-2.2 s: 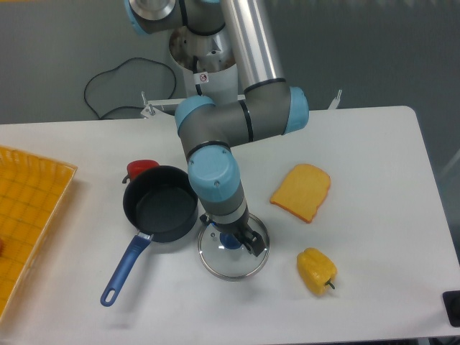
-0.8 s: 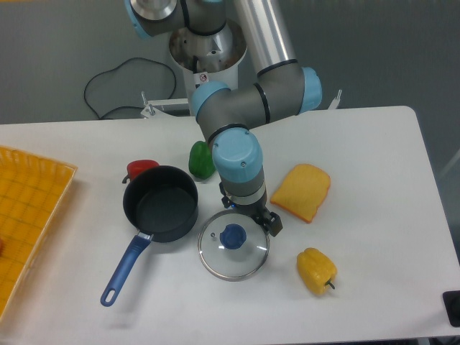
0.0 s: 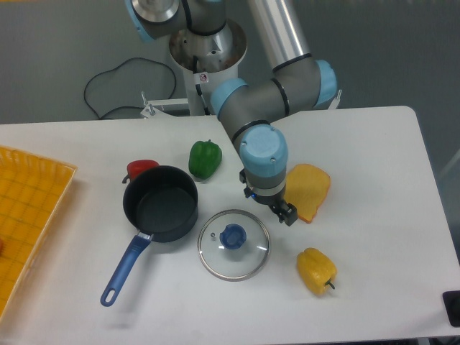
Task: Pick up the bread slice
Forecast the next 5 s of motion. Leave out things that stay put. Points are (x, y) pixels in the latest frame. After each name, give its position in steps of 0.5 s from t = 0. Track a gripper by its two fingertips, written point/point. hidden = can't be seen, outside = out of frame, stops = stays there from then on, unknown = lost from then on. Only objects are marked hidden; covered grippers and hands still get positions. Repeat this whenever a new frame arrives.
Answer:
gripper: (281, 219)/(254, 194) (297, 213)/(271, 187) (305, 200)/(283, 172) (301, 196)/(281, 168) (298, 197)/(278, 169) (303, 202)/(283, 174) (313, 206)/(293, 177) (317, 211)/(299, 182) (311, 211)/(295, 181) stops

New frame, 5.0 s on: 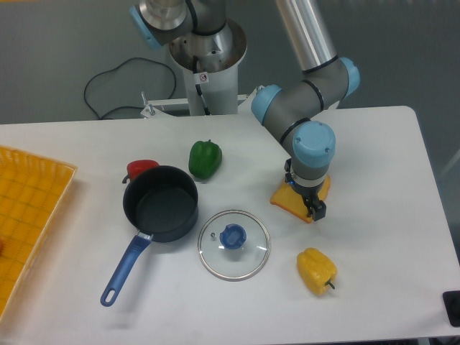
bread slice: (302, 192) (303, 195) (303, 195) (304, 194) (307, 197) (310, 202) stops
gripper: (311, 213)/(294, 184) (313, 216)/(296, 186) (313, 216)/(296, 187) (312, 212)/(300, 193) (310, 209)/(303, 197) (314, 208)/(309, 200) (320, 217)/(303, 187) (316, 217)/(298, 187) (314, 219)/(297, 189) (315, 220)/(297, 191) (312, 217)/(299, 196)

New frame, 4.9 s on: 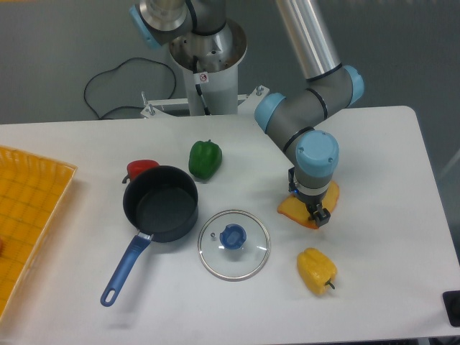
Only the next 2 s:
bread slice: (310, 201) (312, 201) (296, 191) (279, 181) (267, 173)
gripper: (312, 217)/(299, 196) (312, 214)/(303, 201) (310, 207)/(310, 207) (297, 188)/(297, 187) (248, 180)/(247, 179)

